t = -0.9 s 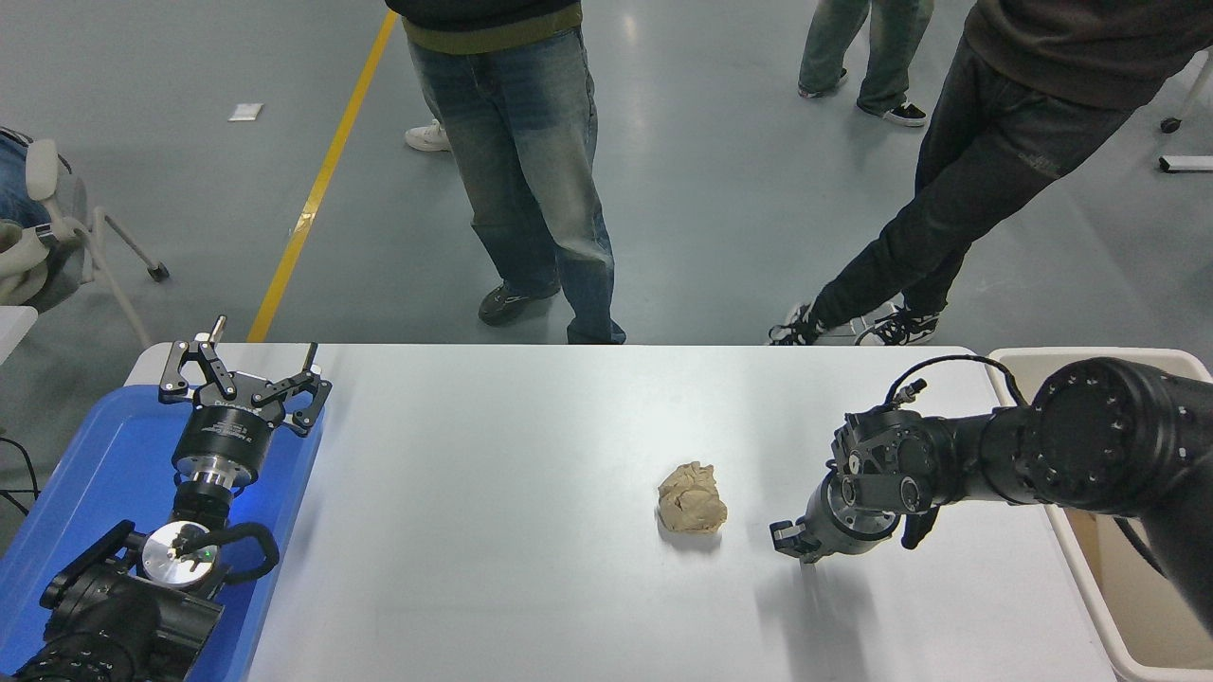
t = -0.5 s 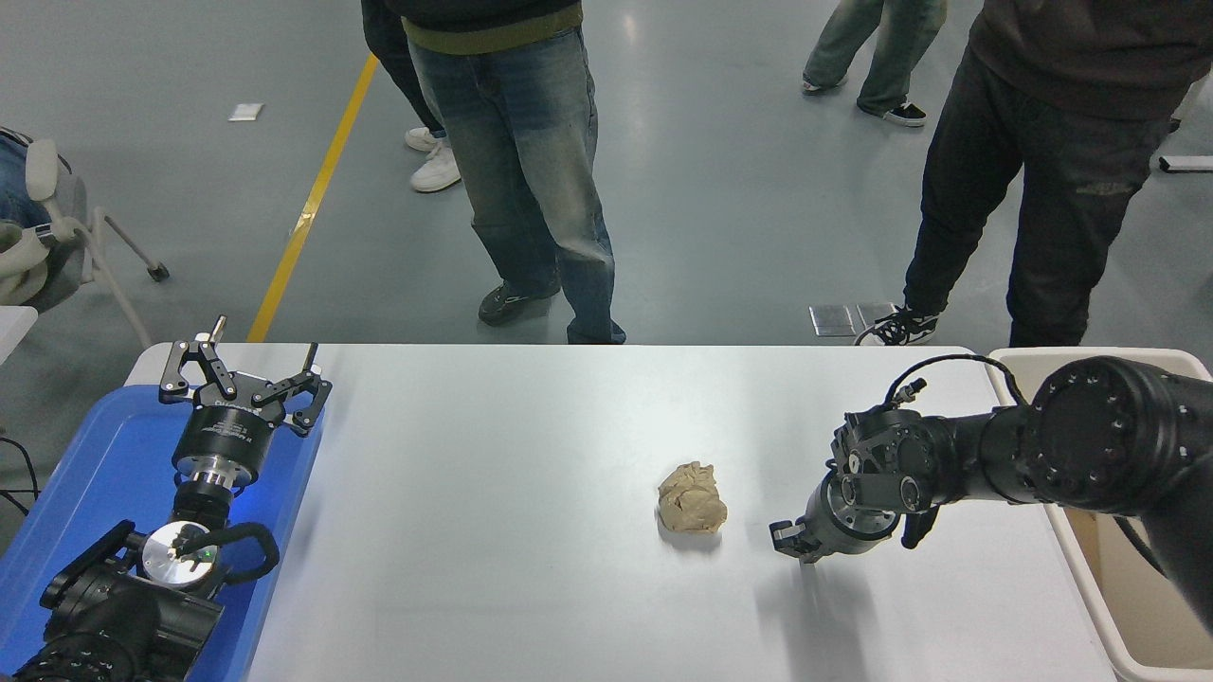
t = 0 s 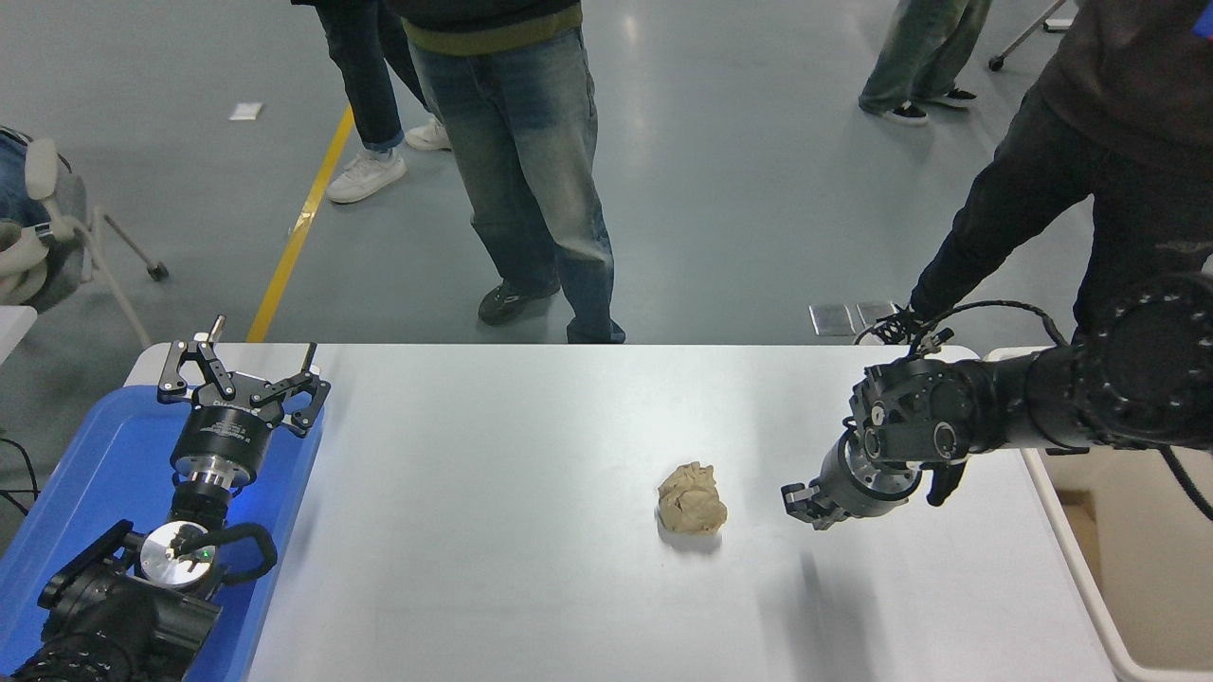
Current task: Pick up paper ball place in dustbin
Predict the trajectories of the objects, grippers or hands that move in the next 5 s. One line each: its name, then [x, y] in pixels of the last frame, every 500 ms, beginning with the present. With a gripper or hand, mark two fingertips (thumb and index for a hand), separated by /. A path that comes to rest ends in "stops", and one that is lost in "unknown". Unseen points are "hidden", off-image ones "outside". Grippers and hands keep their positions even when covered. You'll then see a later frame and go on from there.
crumpled brown paper ball: [692, 500] [692, 500] [692, 500] [692, 500] [692, 500] [692, 500] [692, 500] [692, 500] [688, 501] [671, 503] [685, 458]
human hand on the left: outside [540, 32]/[552, 70] [547, 20]/[545, 38] [533, 32]/[548, 49] [540, 40]/[548, 57] outside outside outside outside outside outside
robot's right gripper: [824, 519]/[824, 519] [831, 406]/[922, 399] [819, 335]/[924, 326] [725, 358]/[827, 346] [642, 411]/[722, 396] [676, 456]/[744, 441] [663, 485]/[731, 477] [670, 504]/[736, 495] [689, 502]/[700, 501] [681, 509]/[681, 509] [685, 476]/[685, 476]

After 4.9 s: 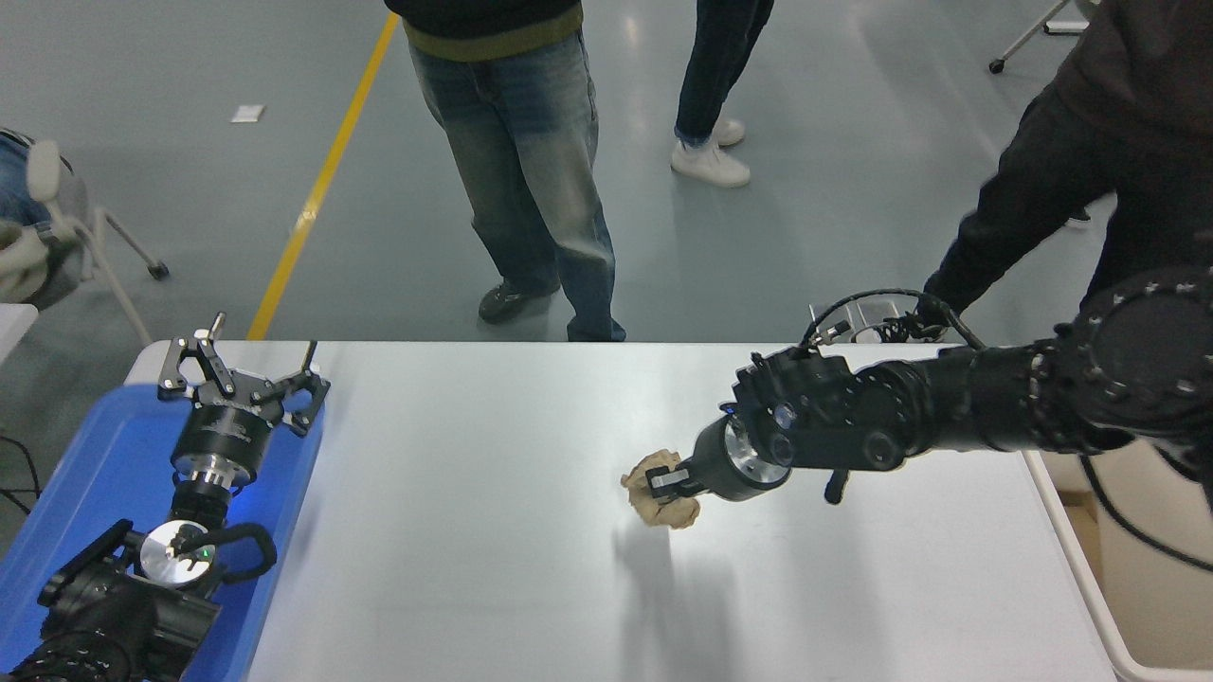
crumpled brown paper ball: [661, 489] [781, 333] [885, 243] [1113, 220] hidden [1179, 451] [1147, 506] hidden hidden hidden hidden
robot's right gripper: [667, 499]/[667, 499] [789, 337]/[789, 337] [888, 239]/[888, 239] [1142, 220]/[1142, 220] outside [1193, 444]/[1193, 444] [1134, 497]/[1150, 538] [1139, 495]/[1166, 569] [1102, 401]/[1167, 456] [893, 353]/[979, 360] [766, 411]/[858, 399]

